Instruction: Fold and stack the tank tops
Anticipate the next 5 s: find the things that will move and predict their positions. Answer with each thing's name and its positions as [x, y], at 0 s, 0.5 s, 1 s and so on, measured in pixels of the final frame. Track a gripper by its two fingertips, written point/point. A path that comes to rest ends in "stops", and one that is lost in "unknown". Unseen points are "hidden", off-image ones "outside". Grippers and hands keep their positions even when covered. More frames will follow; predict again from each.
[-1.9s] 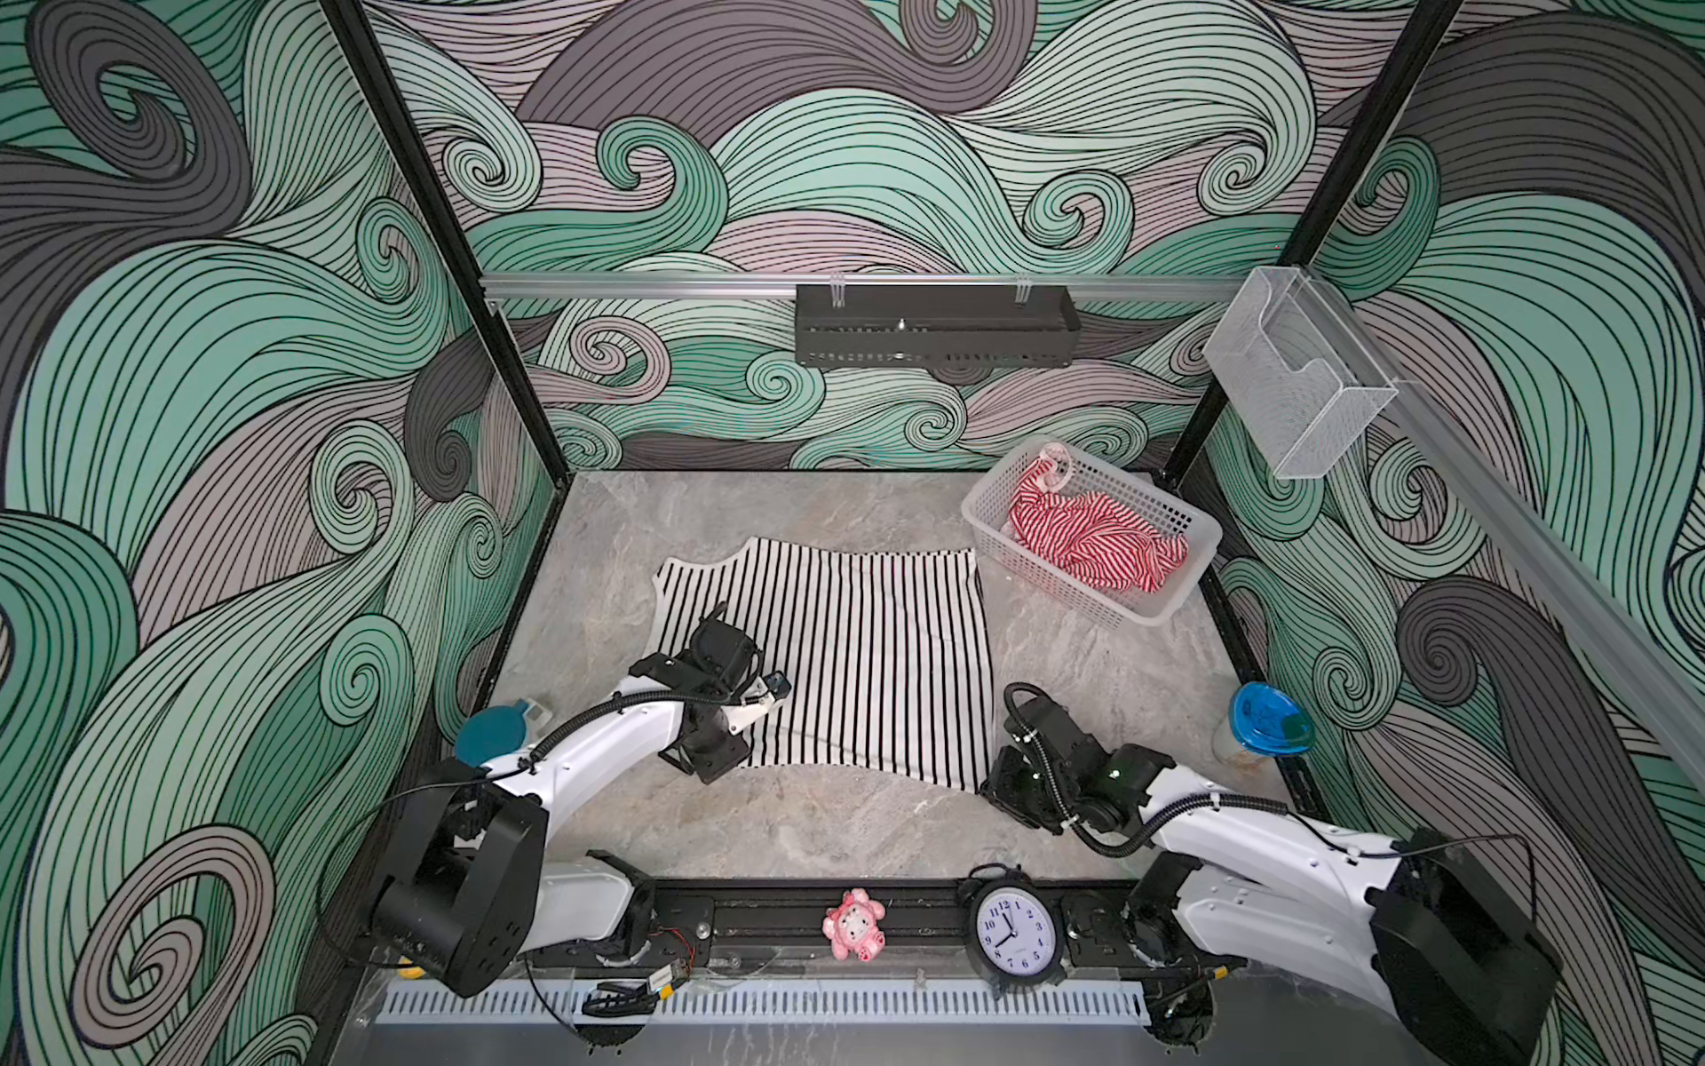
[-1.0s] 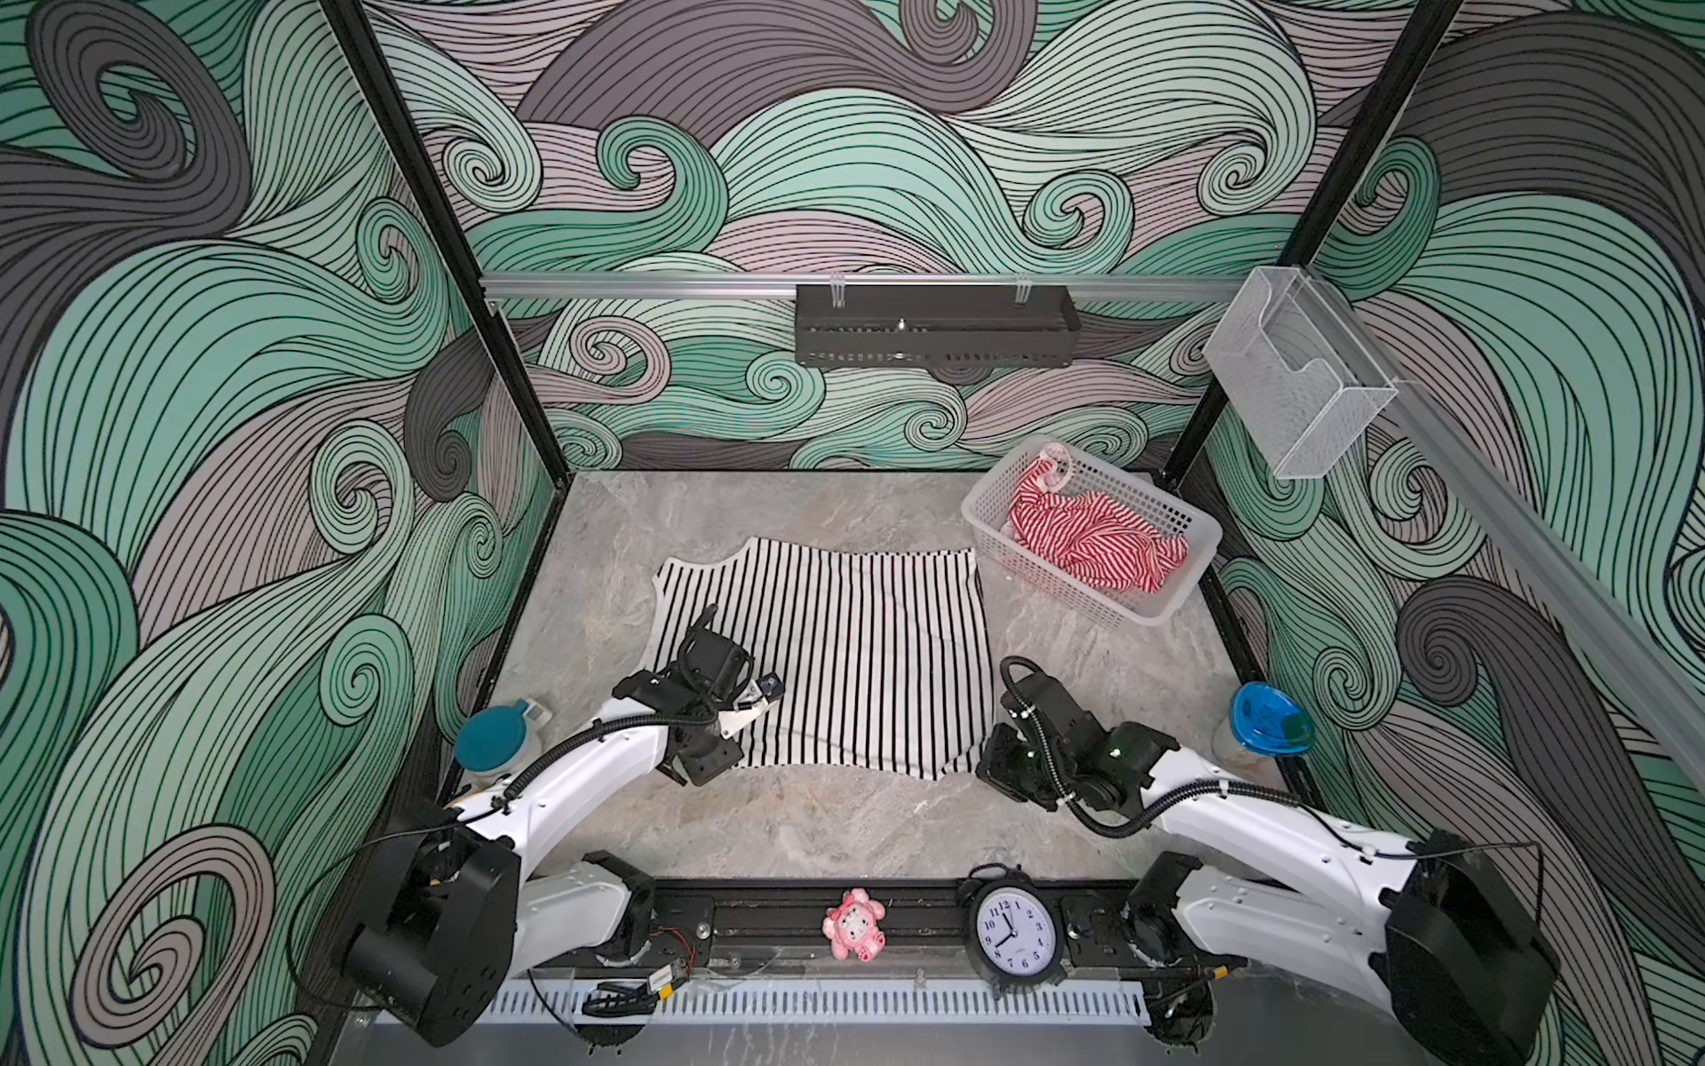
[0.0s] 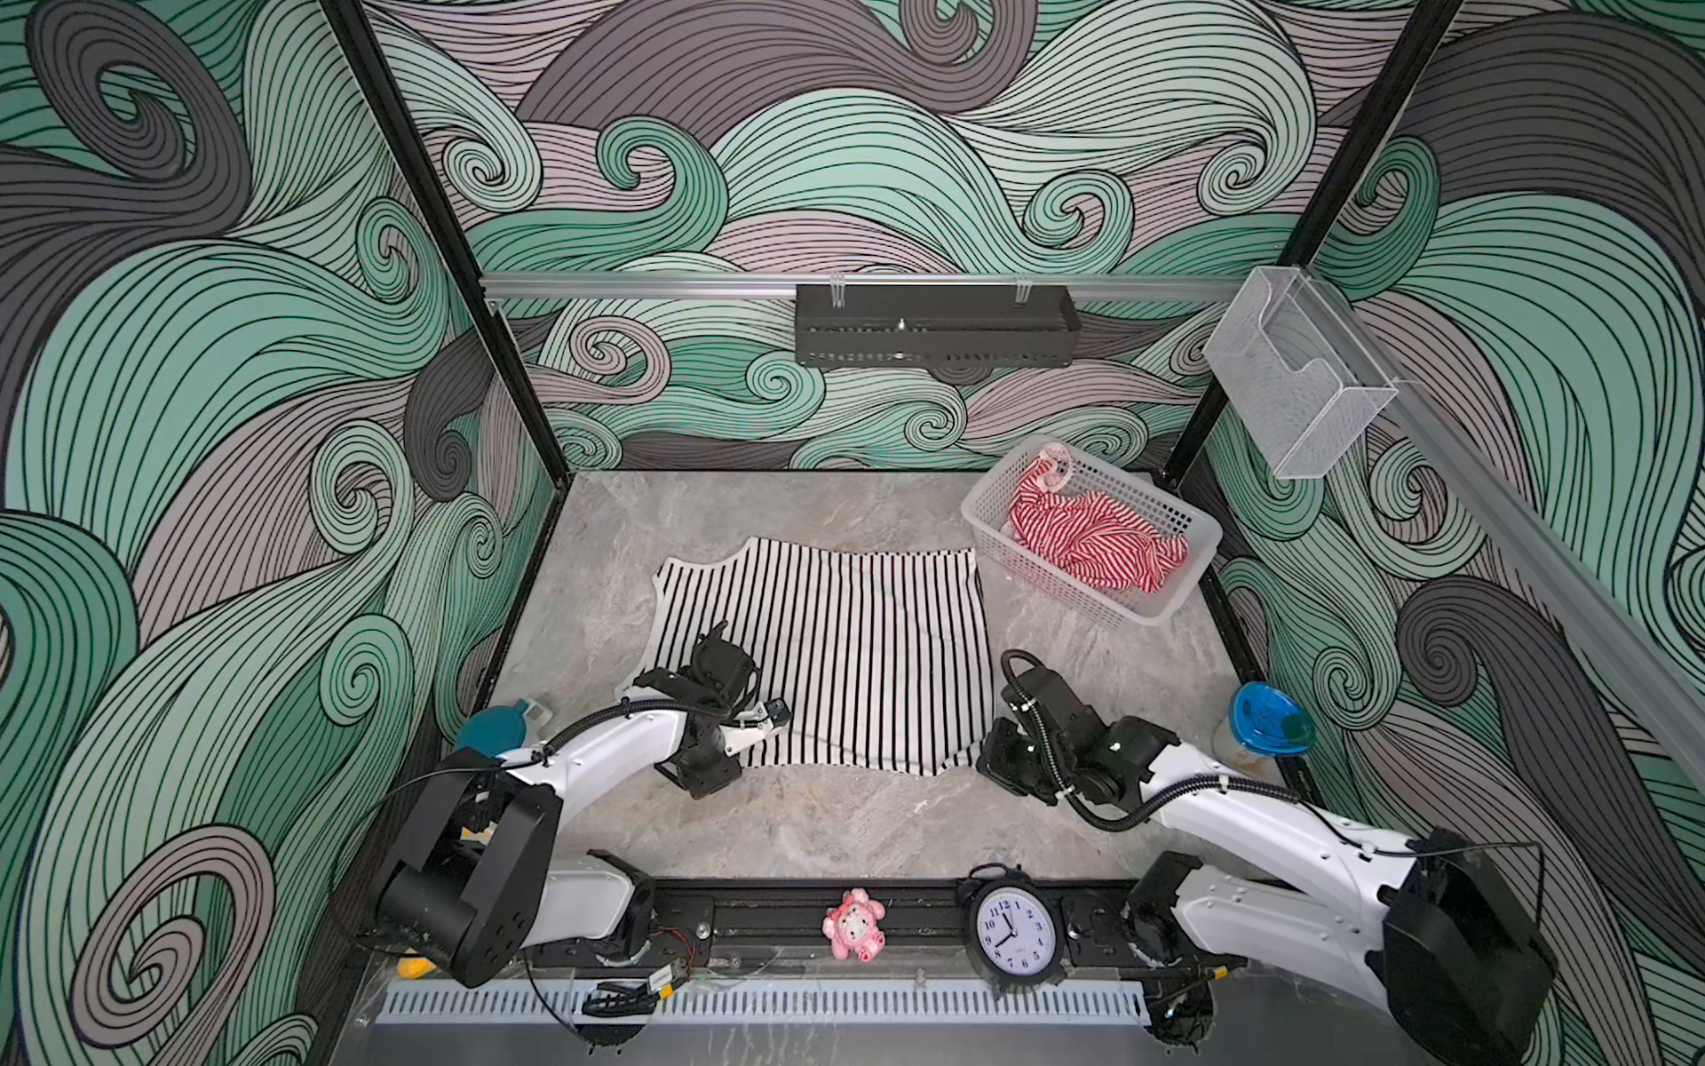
robot's left gripper: [709, 757]/[719, 782] [714, 766]/[714, 766] [712, 806]/[712, 806] [718, 740]/[719, 740] [719, 680]/[719, 681] [722, 659]/[722, 659] [688, 621]/[708, 646] [650, 693]/[670, 717] [642, 685]/[660, 707] [645, 711]/[657, 733] [654, 690]/[670, 711]
robot's right gripper: [979, 764]/[980, 765] [983, 765]/[984, 765] [999, 767]/[999, 768] [984, 701]/[985, 701] [983, 661]/[984, 661] [977, 645]/[977, 645] [962, 623]/[984, 636] [948, 694]/[974, 702] [953, 714]/[981, 721] [971, 775]/[1001, 781] [941, 703]/[971, 710]

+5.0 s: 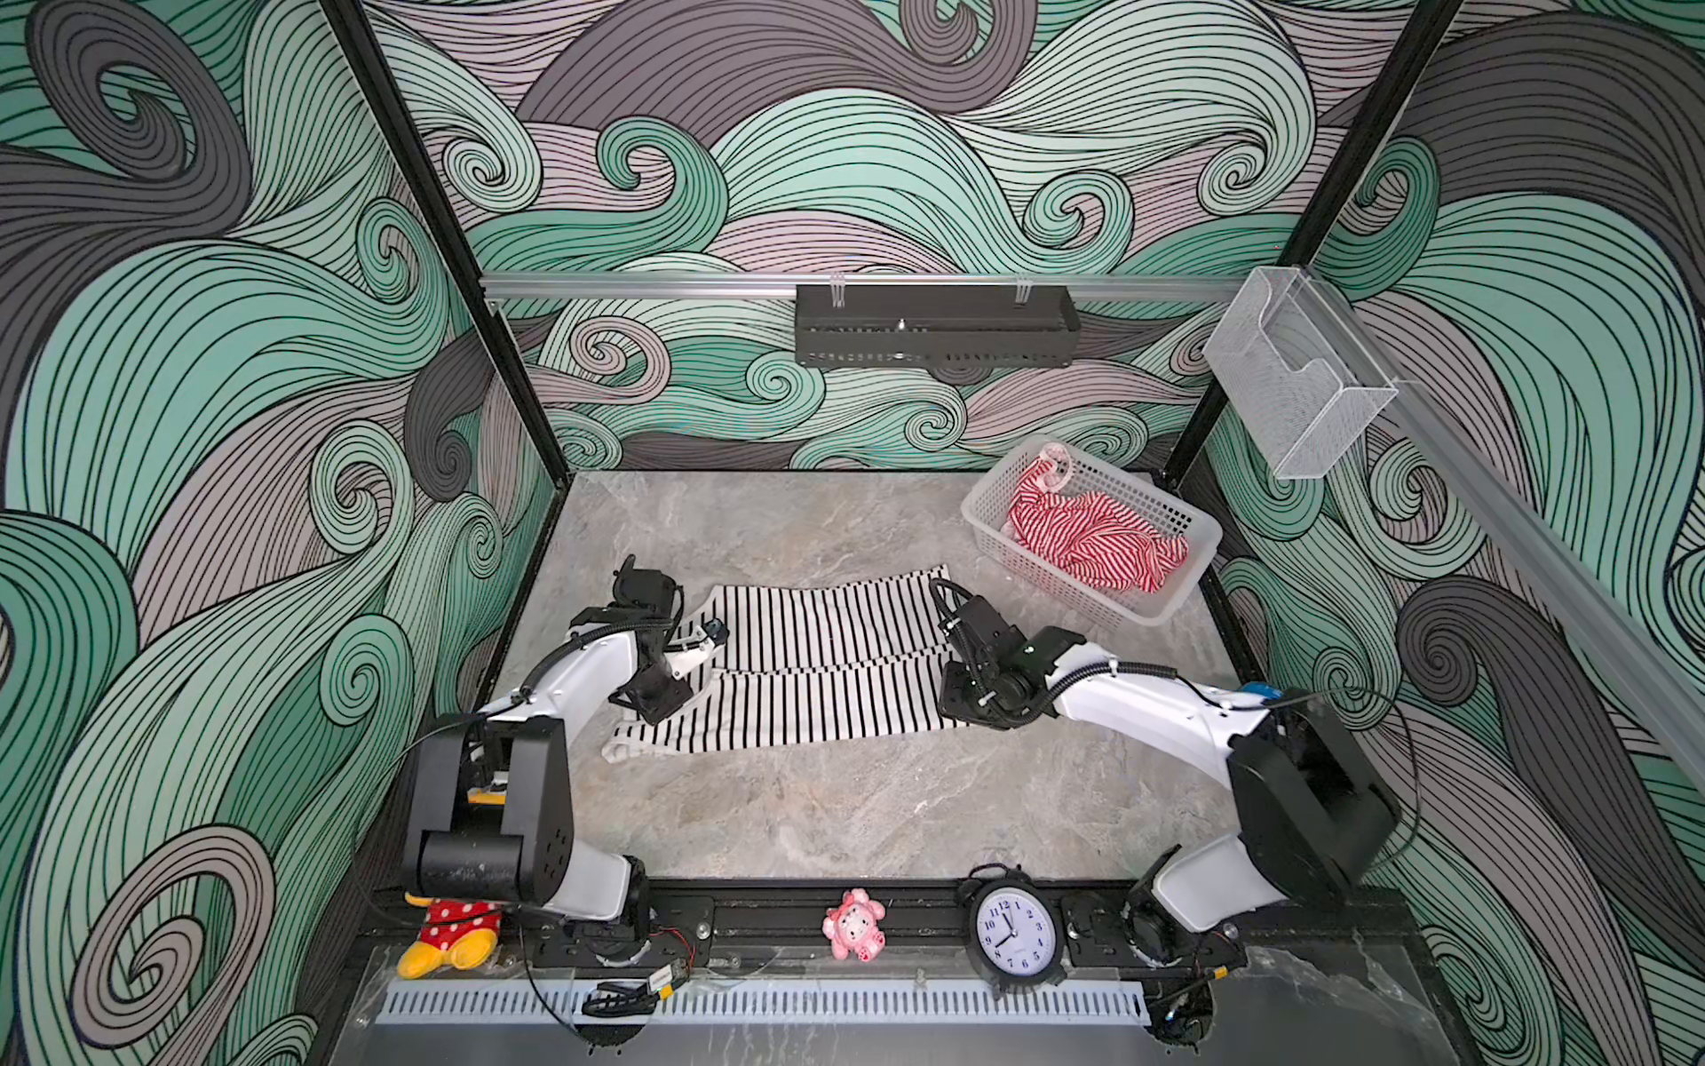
black and white striped tank top: [810, 666] [812, 678] [817, 701] [821, 721] stops
robot's left gripper: [654, 690]/[670, 711] [650, 711]/[666, 733] [649, 742]/[661, 765] [646, 724]/[662, 749] [673, 632]/[696, 650] [714, 617]/[737, 630] [729, 631]/[751, 645] [738, 628]/[761, 643] [737, 623]/[760, 637] [739, 615]/[756, 626] [746, 624]/[748, 625]
robot's right gripper: [941, 702]/[971, 710] [942, 720]/[971, 726] [952, 779]/[983, 787] [951, 787]/[992, 797] [994, 668]/[1029, 685] [974, 628]/[995, 636] [971, 622]/[984, 627] stops

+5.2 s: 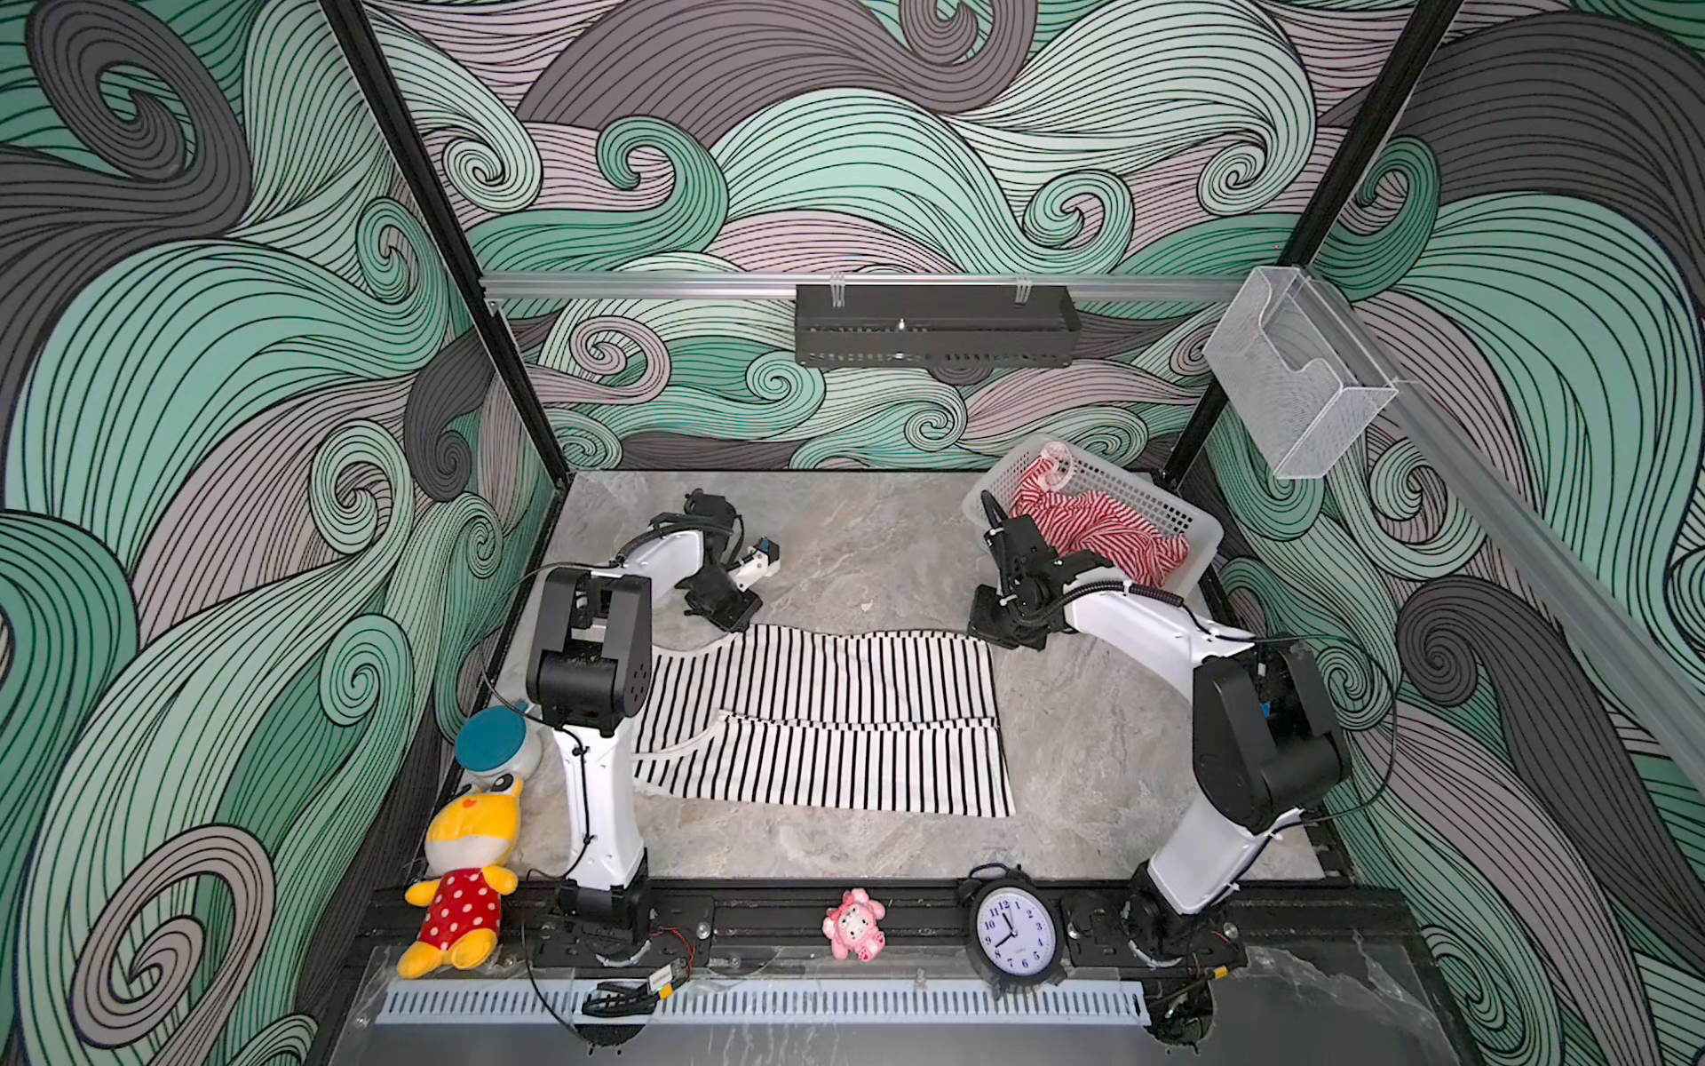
black and white striped tank top: [821, 722] [821, 728] [821, 738] [821, 741] [822, 742] [823, 744] [823, 740] [828, 719] [839, 680] [814, 661] [810, 664]
robot's left gripper: [745, 628]/[746, 629] [735, 636]/[736, 636] [730, 688]/[732, 690] [728, 708]/[731, 711] [719, 700]/[727, 706] [710, 675]/[729, 690] [739, 721]/[753, 739] [742, 674]/[755, 691] [786, 584]/[797, 599] [801, 555]/[813, 571] [775, 558]/[795, 581]
robot's right gripper: [983, 634]/[984, 634] [997, 653]/[997, 653] [1006, 688]/[1007, 688] [1009, 705]/[1009, 705] [1009, 716]/[1015, 718] [997, 698]/[1016, 706] [972, 719]/[973, 719] [971, 728]/[974, 729] [948, 762]/[955, 764] [818, 783]/[827, 783] [852, 751]/[892, 753]

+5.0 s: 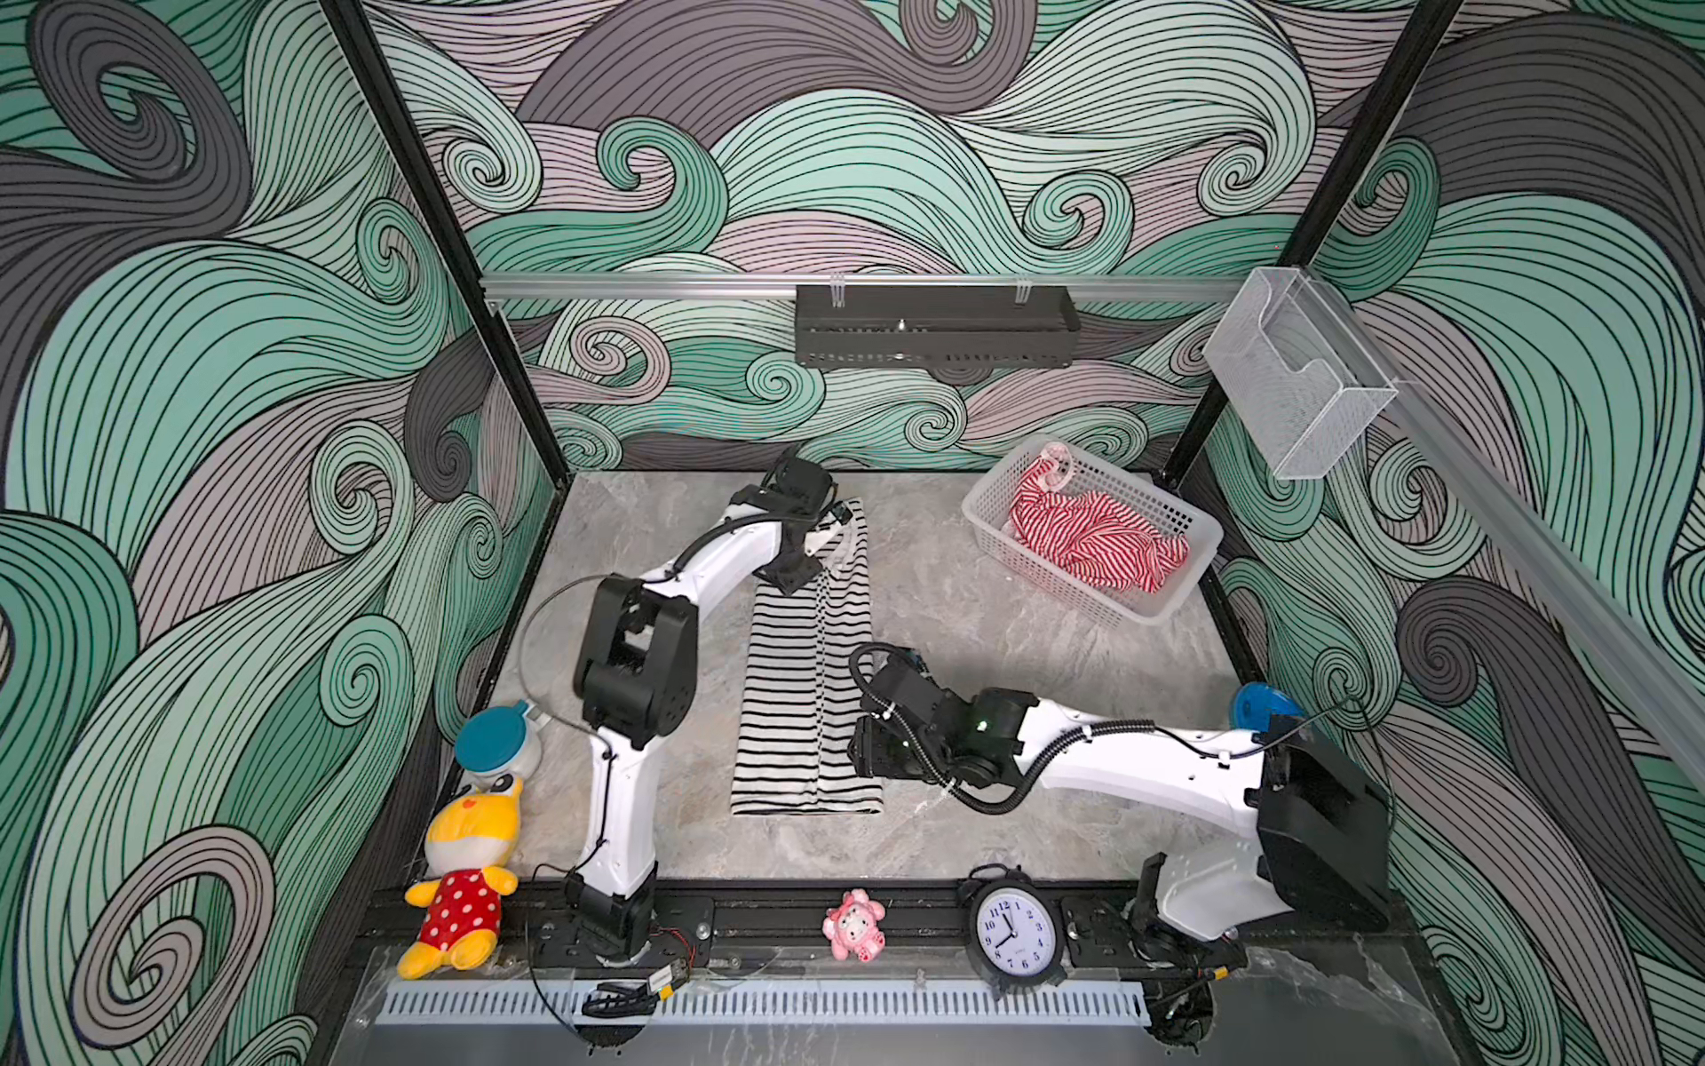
black and white striped tank top: [810, 664] [810, 664] [810, 664] [810, 664] [812, 664] [816, 664] [819, 664] [821, 664] [821, 668] [821, 660] [823, 630]
robot's left gripper: [775, 558]/[795, 581] [734, 677]/[754, 711] [722, 731]/[741, 768] [731, 757]/[746, 797] [737, 766]/[749, 807] [742, 785]/[747, 823] [765, 801]/[766, 835] [765, 810]/[765, 825] [774, 821]/[774, 821] [784, 797]/[784, 798] [777, 666]/[777, 667]
robot's right gripper: [851, 751]/[892, 753] [870, 795]/[905, 803] [853, 800]/[872, 805] [864, 805]/[881, 810] [863, 806]/[864, 806] [892, 804]/[893, 804] [894, 804]/[894, 804] [896, 798]/[897, 798] [899, 786]/[900, 787] [916, 740]/[917, 741] [901, 633]/[902, 633]

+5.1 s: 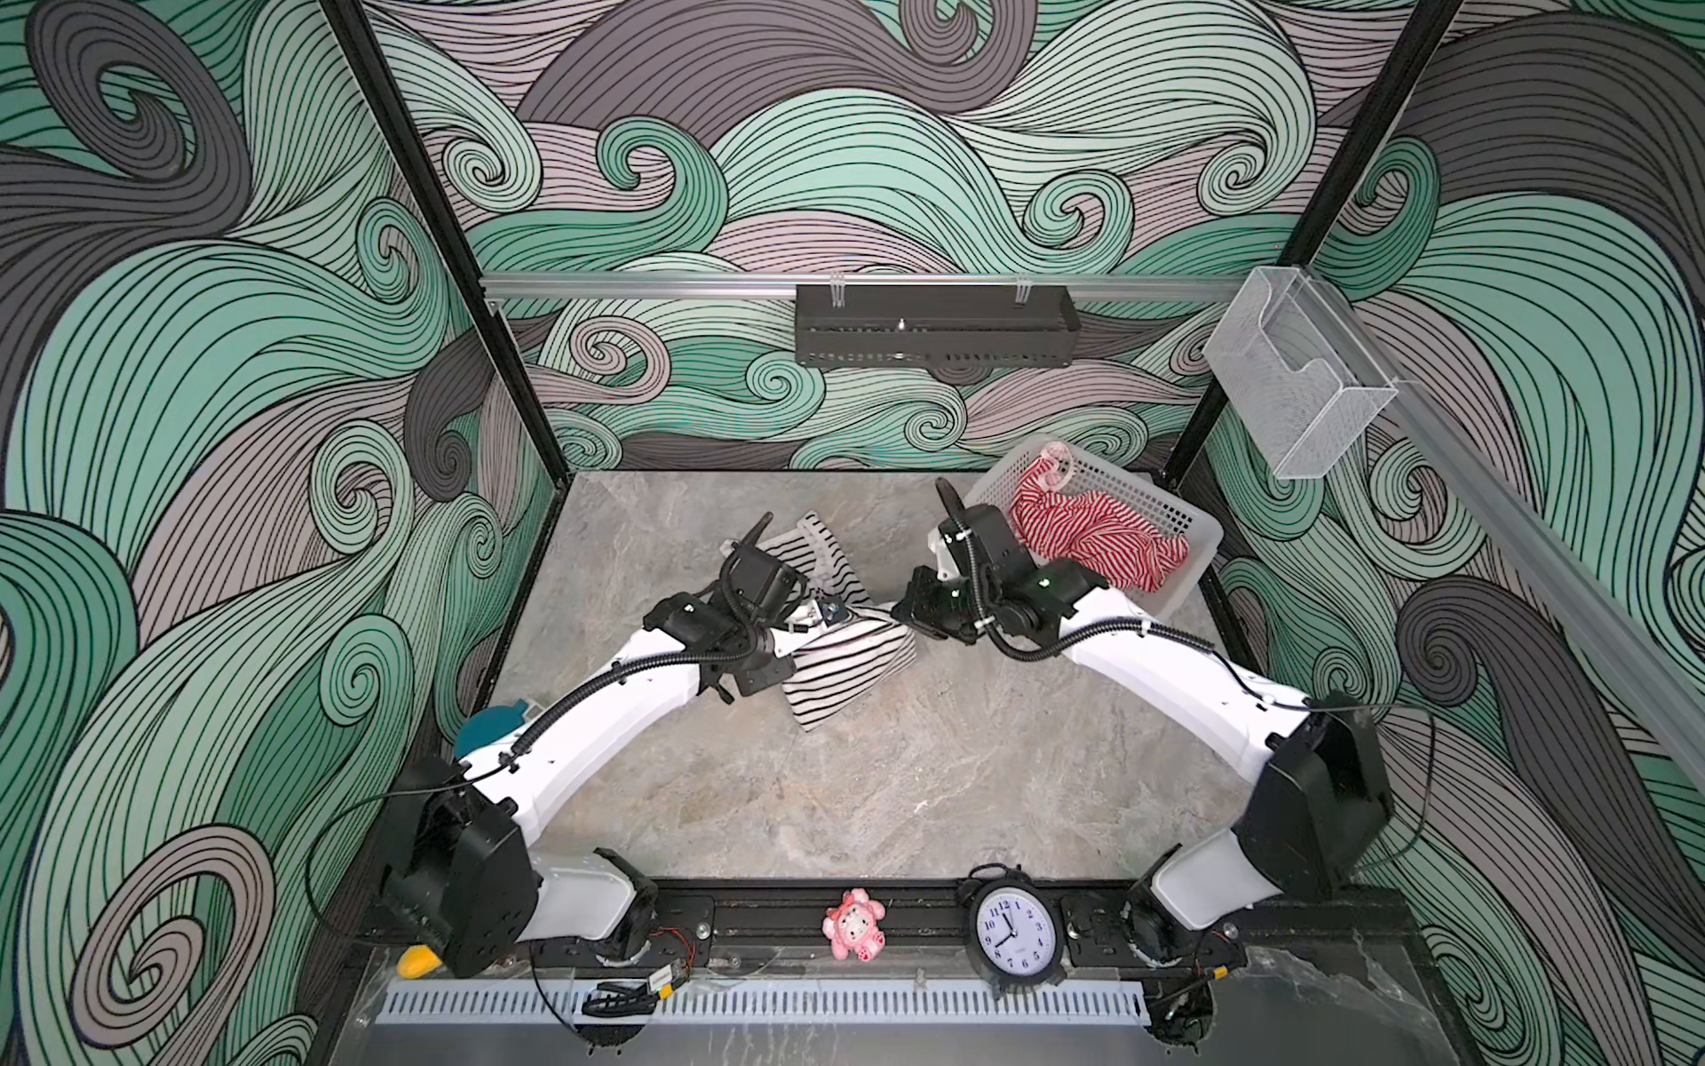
black and white striped tank top: [823, 624] [822, 618] [821, 616] [821, 617] [821, 618] [821, 681] [819, 718] [810, 709] [794, 698] stops
robot's left gripper: [771, 646]/[771, 647] [761, 615]/[761, 616] [750, 606]/[762, 624] [782, 619]/[795, 638] [799, 679]/[807, 696] [821, 763]/[825, 784] [833, 705]/[841, 726] [799, 671]/[808, 689] [780, 649]/[790, 666] [759, 641]/[772, 659] [801, 725]/[810, 751]
robot's right gripper: [894, 612]/[895, 612] [867, 570]/[868, 571] [851, 572]/[881, 588] [873, 629]/[874, 629] [897, 679]/[898, 679] [928, 742]/[930, 743] [926, 726]/[941, 733] [901, 721]/[916, 728] [837, 734]/[852, 738] [827, 732]/[847, 737] [916, 711]/[933, 716]

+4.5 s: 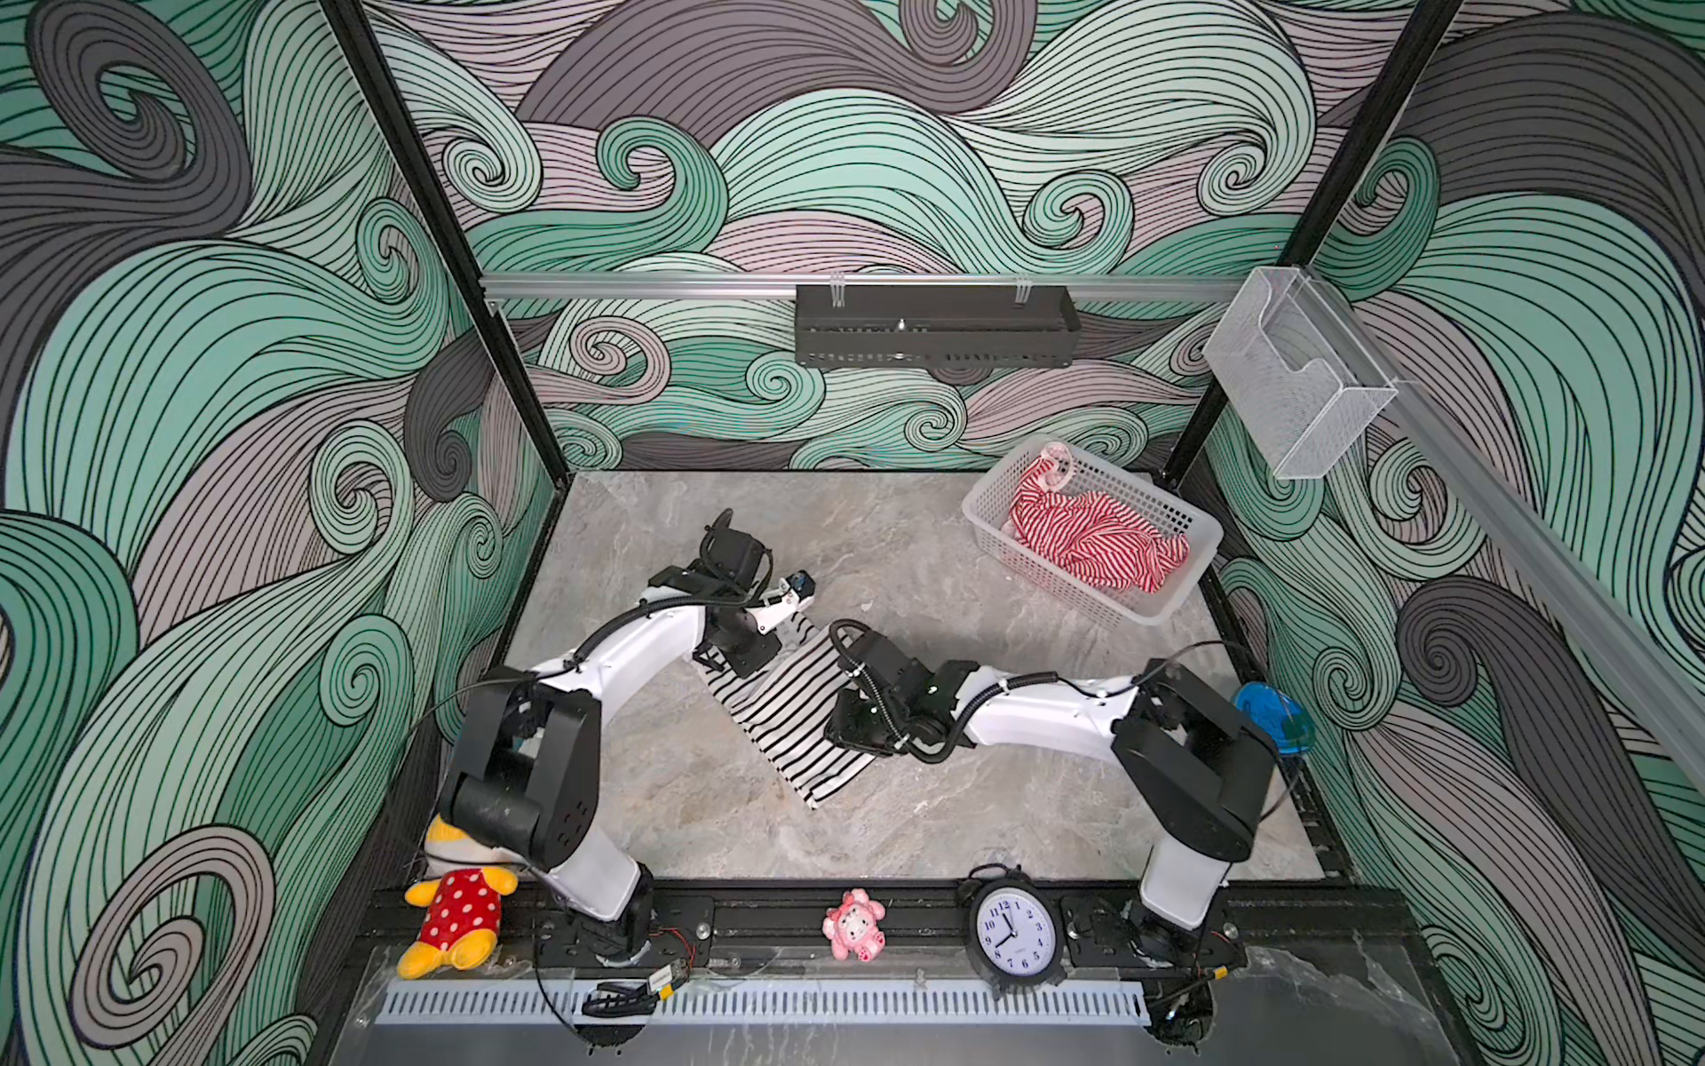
black and white striped tank top: [794, 698] [800, 694] [813, 685] [830, 672] [842, 673] [853, 679] stops
robot's left gripper: [759, 641]/[772, 659] [801, 725]/[810, 751] [777, 716]/[786, 740] [780, 681]/[791, 703] [779, 695]/[789, 716] [763, 701]/[775, 727] [766, 713]/[777, 739] [778, 729]/[786, 758] [800, 763]/[803, 794] [802, 779]/[803, 803] [812, 771]/[813, 791]
robot's right gripper: [827, 732]/[847, 737] [916, 711]/[933, 716] [882, 703]/[887, 704] [881, 728]/[885, 729] [896, 774]/[904, 776] [894, 780]/[920, 788] [880, 778]/[892, 784] [903, 783]/[904, 783] [923, 774]/[924, 774] stops

